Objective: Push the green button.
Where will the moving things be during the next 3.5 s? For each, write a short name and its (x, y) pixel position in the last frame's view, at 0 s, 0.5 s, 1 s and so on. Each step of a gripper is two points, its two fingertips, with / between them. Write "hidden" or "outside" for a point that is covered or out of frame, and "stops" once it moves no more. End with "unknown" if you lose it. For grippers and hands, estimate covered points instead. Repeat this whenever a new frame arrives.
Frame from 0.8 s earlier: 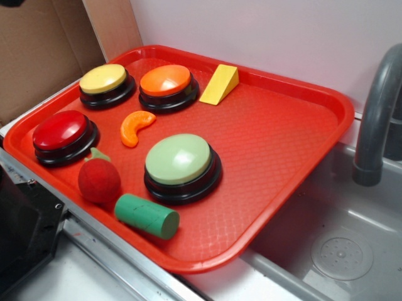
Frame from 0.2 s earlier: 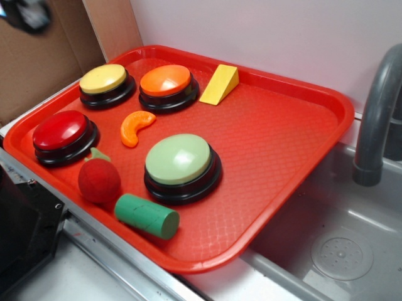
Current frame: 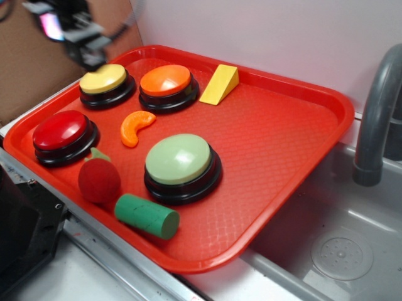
robot's right gripper: (67, 42)/(93, 65) (144, 106)/(165, 137) (186, 139)/(200, 171) (159, 124)/(173, 160) (131, 105)/(145, 137) (125, 92)/(141, 120) (124, 79)/(143, 107) (119, 68)/(137, 95)

